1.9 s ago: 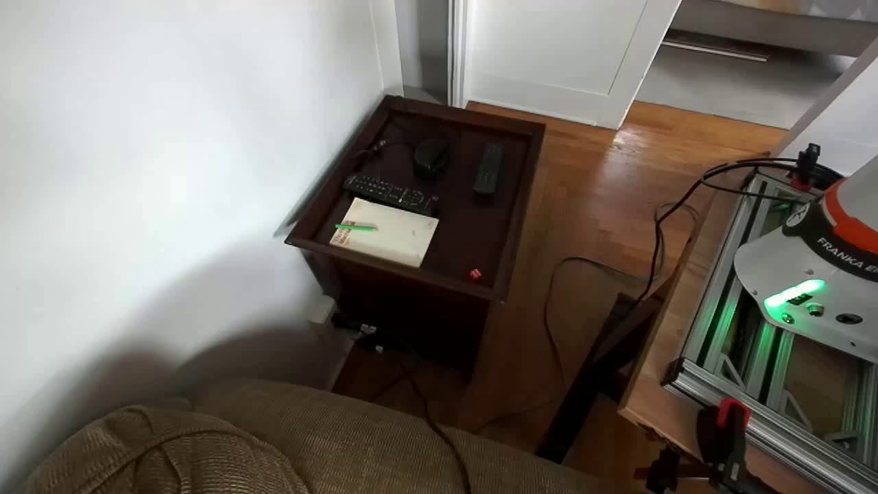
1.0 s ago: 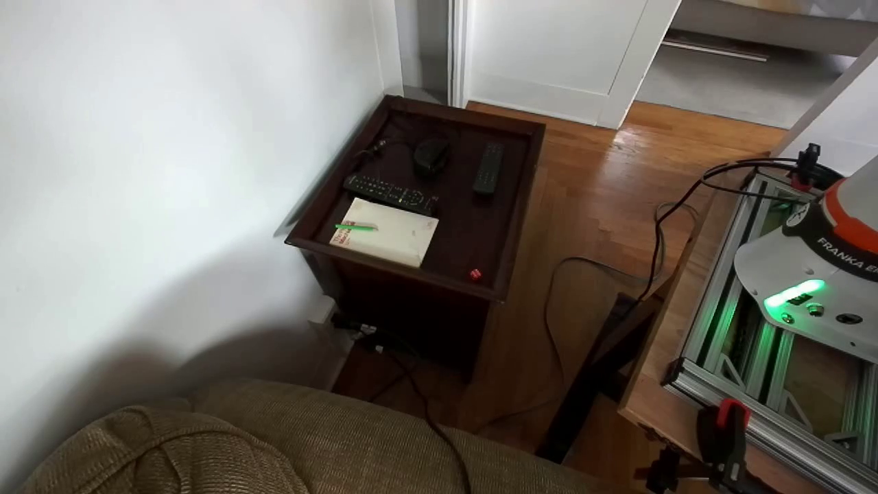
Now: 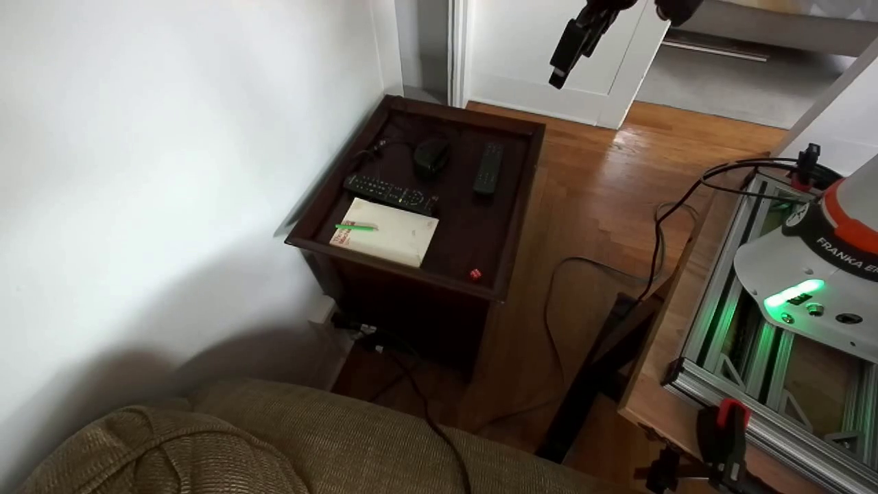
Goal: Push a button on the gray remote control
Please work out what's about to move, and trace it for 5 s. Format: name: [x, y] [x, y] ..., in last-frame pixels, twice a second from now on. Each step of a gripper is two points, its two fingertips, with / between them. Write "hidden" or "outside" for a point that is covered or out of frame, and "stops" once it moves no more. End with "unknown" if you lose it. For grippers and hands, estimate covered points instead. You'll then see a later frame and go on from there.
gripper: [582, 54]/[556, 84] [560, 94]/[532, 119] [561, 96]/[526, 118] [556, 100]/[521, 122] [556, 100]/[521, 122] [540, 120]/[504, 136] [518, 130]/[492, 135] [506, 134]/[501, 135] [500, 143]/[500, 143] stops

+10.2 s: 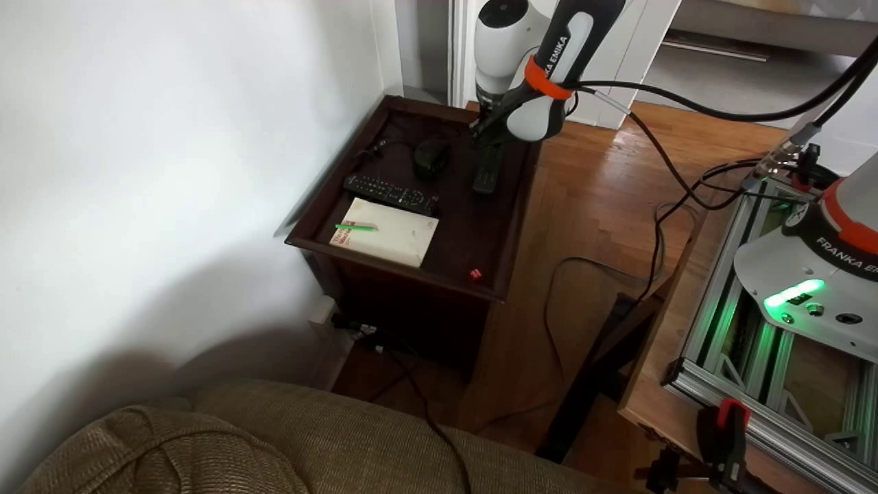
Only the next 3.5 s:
gripper: [496, 144]/[495, 144] [495, 144]/[495, 144] [495, 144]/[495, 144] [497, 140]/[497, 140] [502, 120]/[493, 123] [512, 112]/[480, 120] [533, 107]/[493, 116] unknown

